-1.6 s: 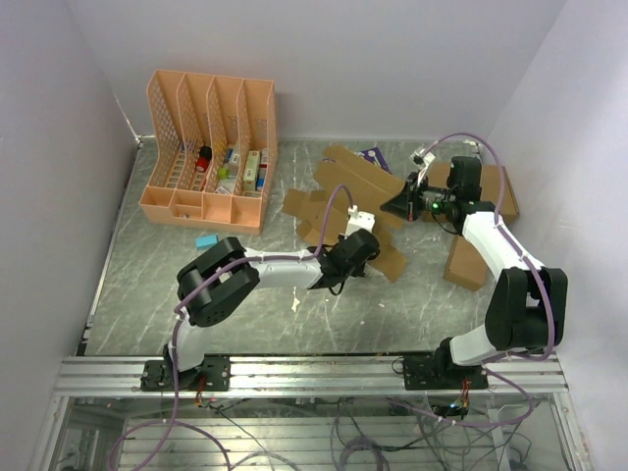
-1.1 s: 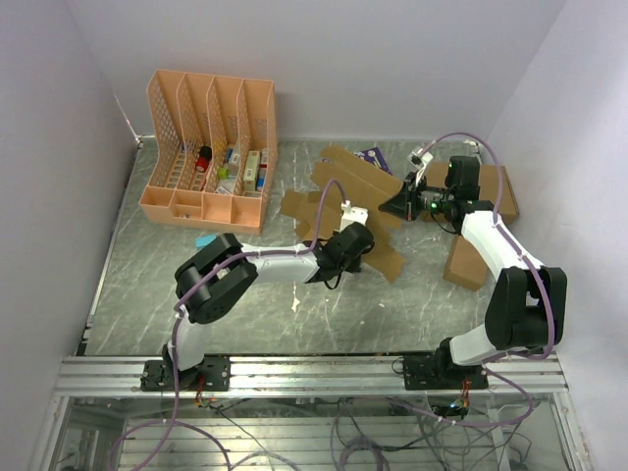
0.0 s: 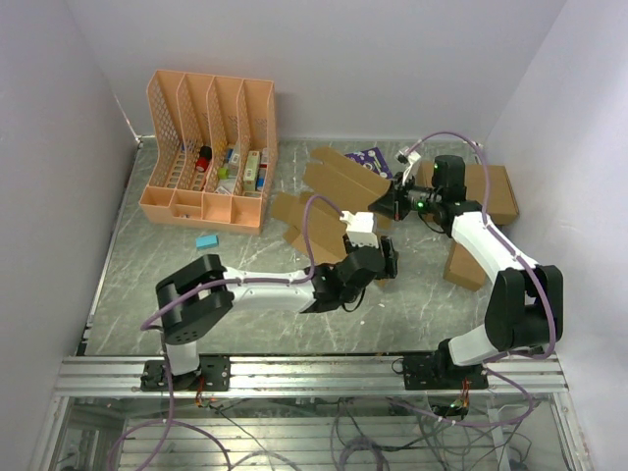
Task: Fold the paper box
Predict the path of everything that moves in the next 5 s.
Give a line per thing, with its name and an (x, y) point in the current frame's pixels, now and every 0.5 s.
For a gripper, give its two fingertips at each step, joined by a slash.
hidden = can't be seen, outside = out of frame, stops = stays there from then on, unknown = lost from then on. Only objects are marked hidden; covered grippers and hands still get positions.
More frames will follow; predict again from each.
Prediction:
brown cardboard box blank: (337, 210) (337, 210) (338, 209) (339, 210) (339, 211) (346, 213) (341, 228) (343, 251) (346, 257) (348, 238) (346, 251)
robot's left gripper: (375, 250)/(397, 252) (362, 243)/(386, 243) (357, 240)/(372, 241) (346, 232)/(357, 232) (346, 227)/(357, 228) (289, 214)/(315, 220) (245, 230)/(272, 234) (252, 242)/(275, 251) (255, 242)/(276, 252) (252, 226)/(275, 232) (253, 230)/(275, 235)
robot's right gripper: (369, 207)/(369, 206) (368, 207)/(368, 207) (368, 207)/(368, 206) (368, 207)/(368, 207) (368, 207)/(369, 207) (373, 205)/(374, 205) (372, 215)/(372, 214) (372, 235)/(372, 234) (373, 234)/(373, 232) (375, 212)/(375, 210) (371, 230)/(371, 228)

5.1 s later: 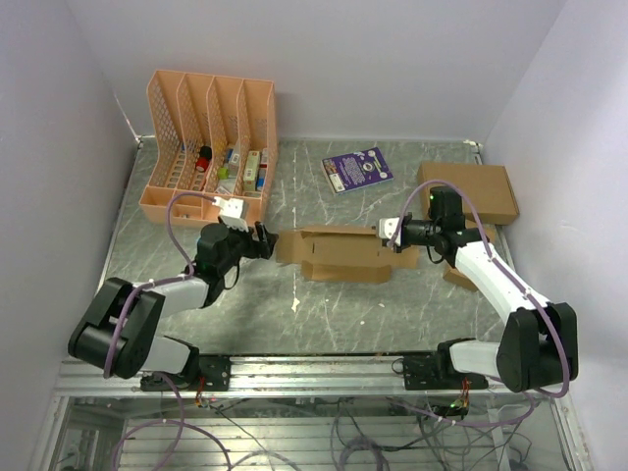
brown cardboard box blank: (345, 253) (345, 253) (342, 250) (337, 243) (332, 237) (329, 233) (327, 233) (328, 238) (330, 247) (333, 255) (333, 256)
robot's left gripper: (254, 230)/(276, 235) (263, 235)/(282, 238) (278, 245)/(286, 246) (279, 228)/(279, 228) (273, 227)/(273, 227) (271, 232)/(271, 232) (270, 233)/(270, 233) (267, 236)/(267, 236) (272, 253)/(272, 253) (281, 262)/(281, 262) (283, 266)/(283, 266)
robot's right gripper: (371, 230)/(371, 228) (371, 230)/(371, 228) (369, 231)/(369, 230) (367, 223)/(367, 221) (361, 230)/(361, 228) (356, 233)/(356, 232) (354, 233)/(354, 232) (356, 237)/(356, 236) (353, 247)/(353, 246) (357, 252)/(357, 251) (358, 253)/(358, 252)

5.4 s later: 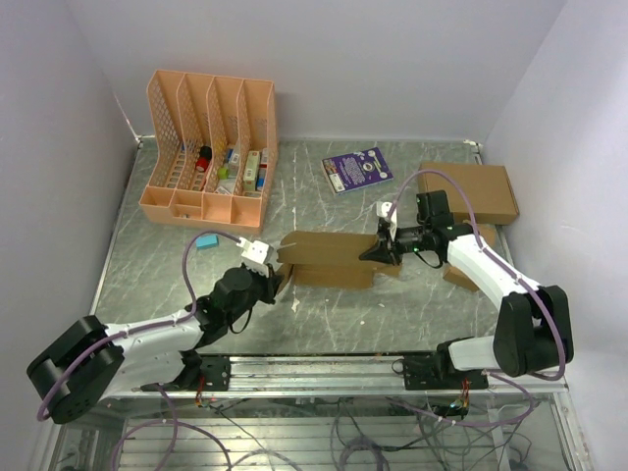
brown cardboard box blank: (333, 259) (332, 260) (332, 260) (332, 258) (335, 256) (337, 254) (338, 252) stops
robot's left gripper: (283, 275)/(283, 275) (278, 280)/(287, 283) (260, 272)/(272, 274) (234, 258)/(251, 256) (264, 241)/(273, 243) (269, 254)/(275, 256) (274, 255)/(280, 258) (280, 255)/(286, 258) (285, 252)/(292, 257) (290, 254)/(299, 262) (292, 252)/(304, 262)

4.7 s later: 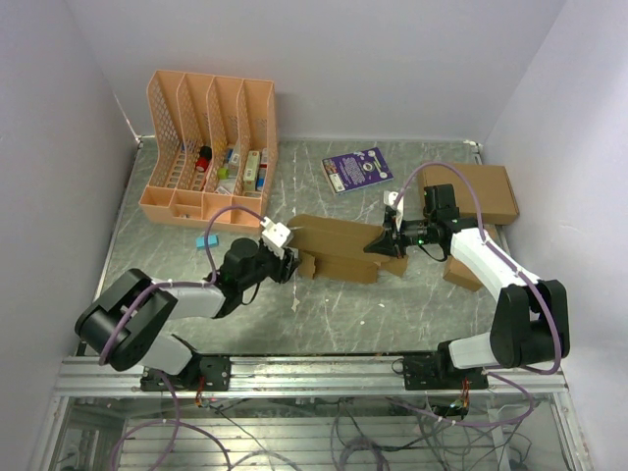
brown cardboard box blank: (341, 248) (341, 248) (341, 247) (341, 246) (341, 245) (340, 245) (339, 244) (338, 243) (337, 241) stops
robot's left gripper: (291, 252)/(302, 261) (292, 251)/(304, 260) (293, 250)/(305, 259) (292, 249)/(304, 258) (292, 248)/(304, 257) (294, 254)/(306, 263) (294, 253)/(305, 262) (294, 248)/(306, 256) (296, 247)/(305, 253) (296, 245)/(306, 251) (292, 241)/(304, 248)

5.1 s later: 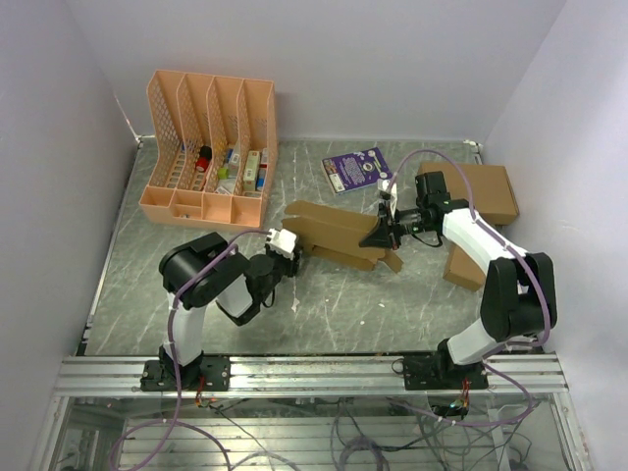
brown cardboard box blank: (337, 235) (337, 235) (336, 234) (332, 231) (327, 222) (330, 227) (331, 234) (331, 238) (330, 239) (327, 240) (323, 245)
robot's left gripper: (291, 240)/(304, 247) (290, 237)/(307, 246) (296, 237)/(304, 241) (298, 238)/(300, 238) (291, 227)/(291, 227) (290, 239)/(290, 239) (288, 252)/(288, 252) (287, 254)/(287, 254) (286, 252)/(287, 252) (284, 252)/(284, 252) (276, 251)/(282, 252)
robot's right gripper: (359, 244)/(359, 243) (359, 244)/(359, 243) (358, 244)/(358, 244) (354, 243)/(354, 242) (347, 229)/(347, 228) (349, 224)/(350, 224) (350, 231)/(351, 230) (351, 241)/(352, 240) stops

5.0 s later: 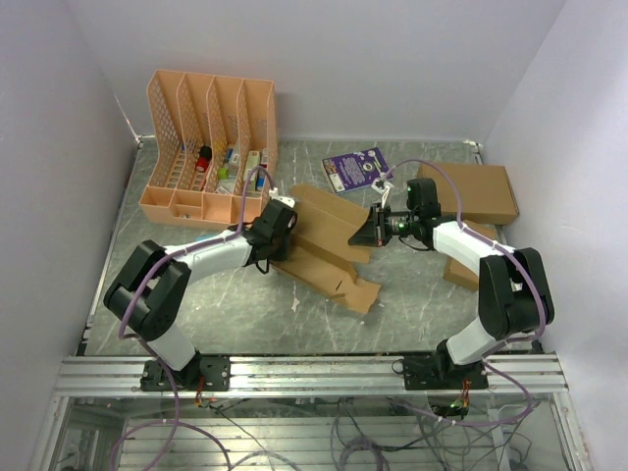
robot's left gripper: (276, 251)/(283, 252) (282, 252)/(282, 252) (275, 251)/(282, 253) (275, 243)/(284, 245) (262, 244)/(281, 249) (267, 237)/(286, 241) (283, 235)/(290, 237) (279, 241)/(287, 244) stops

